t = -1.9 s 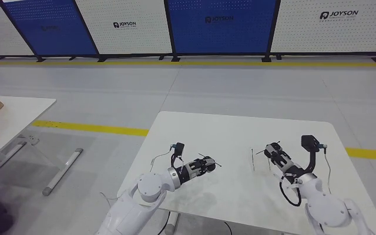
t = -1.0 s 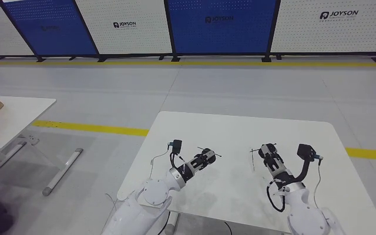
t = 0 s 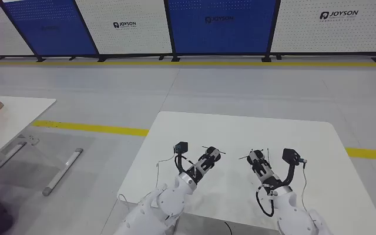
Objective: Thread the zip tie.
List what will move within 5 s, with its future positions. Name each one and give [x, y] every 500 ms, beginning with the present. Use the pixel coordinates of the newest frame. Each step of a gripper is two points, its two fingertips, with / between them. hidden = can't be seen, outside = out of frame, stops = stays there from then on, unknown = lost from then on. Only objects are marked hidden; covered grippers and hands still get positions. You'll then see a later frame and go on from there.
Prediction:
black zip tie: [214, 150] [218, 152] stops
black zip tie: [251, 155] [248, 155] [247, 153] [247, 153] [248, 153] [248, 154] [245, 153] [244, 152] [243, 152] stops
robot's left gripper: [219, 148]/[219, 148] [223, 150]/[224, 150] stops
robot's right gripper: [250, 152]/[250, 152] [247, 152]/[247, 152] [247, 151]/[247, 151] [247, 151]/[247, 151] [247, 151]/[248, 151] [247, 152]/[247, 152] [245, 150]/[245, 150] [243, 150]/[243, 150] [241, 150]/[241, 150] [243, 149]/[243, 149] [239, 150]/[239, 150]

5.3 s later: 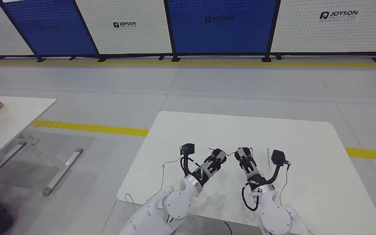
black zip tie: [240, 151] [238, 152] [240, 153] [245, 154] [246, 155] [246, 155] [246, 154] [244, 154] [243, 154] [241, 154] [239, 154]
robot's right gripper: [238, 148]/[238, 148] [236, 150]/[237, 150] [240, 150]/[240, 150] [245, 152]/[245, 152] [252, 149]/[252, 150] [245, 153]/[245, 153] [245, 151]/[245, 151] [244, 151]/[244, 152] [243, 151]/[243, 151] [239, 151]/[239, 151] [239, 150]/[239, 150]

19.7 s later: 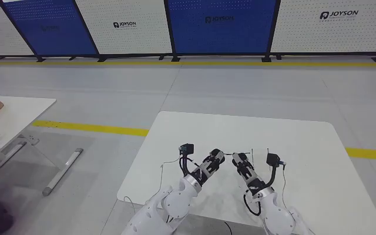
robot's right gripper: [233, 153]/[236, 155] [233, 155]/[244, 160] [231, 156]/[247, 163] [232, 154]/[244, 160] [235, 155]/[235, 155] [235, 155]/[235, 155] [236, 155]/[236, 155] [235, 155]/[236, 155] [233, 156]/[234, 156] [232, 157]/[232, 157] [229, 157]/[243, 161]

